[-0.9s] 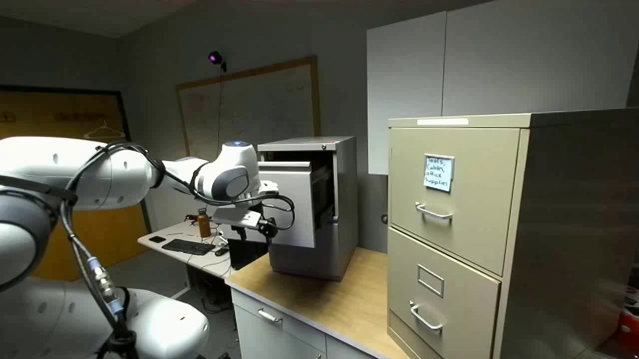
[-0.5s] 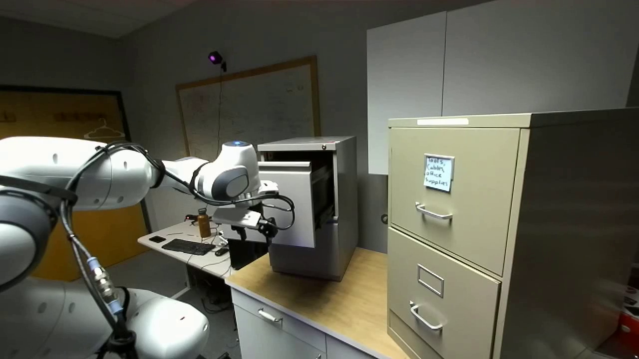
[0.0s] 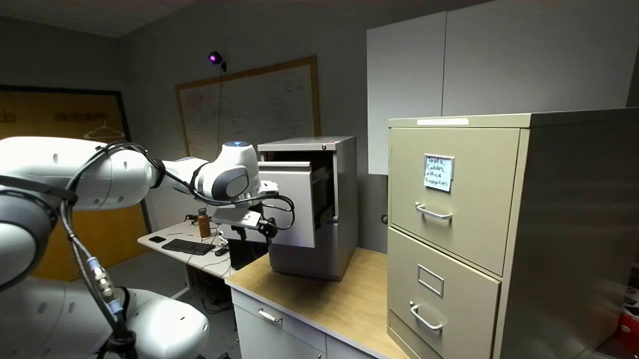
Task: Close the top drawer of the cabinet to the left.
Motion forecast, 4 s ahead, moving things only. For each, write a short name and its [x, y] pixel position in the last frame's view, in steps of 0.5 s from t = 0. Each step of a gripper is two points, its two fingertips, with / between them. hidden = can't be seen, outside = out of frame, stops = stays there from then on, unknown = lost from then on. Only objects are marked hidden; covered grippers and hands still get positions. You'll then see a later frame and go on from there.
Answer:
grey metal cabinet drawer: [281, 198] [281, 198] [281, 198] [281, 198] [283, 197] [289, 193] [296, 189] [299, 188] [304, 185]
black two-finger robot gripper: [244, 239]/[269, 243] [244, 239]/[269, 243] [248, 237]/[265, 239] [257, 219]/[262, 220] [265, 201]/[268, 201] [267, 193]/[270, 193] [262, 178]/[265, 178] [260, 182]/[263, 182] [269, 182]/[272, 182]

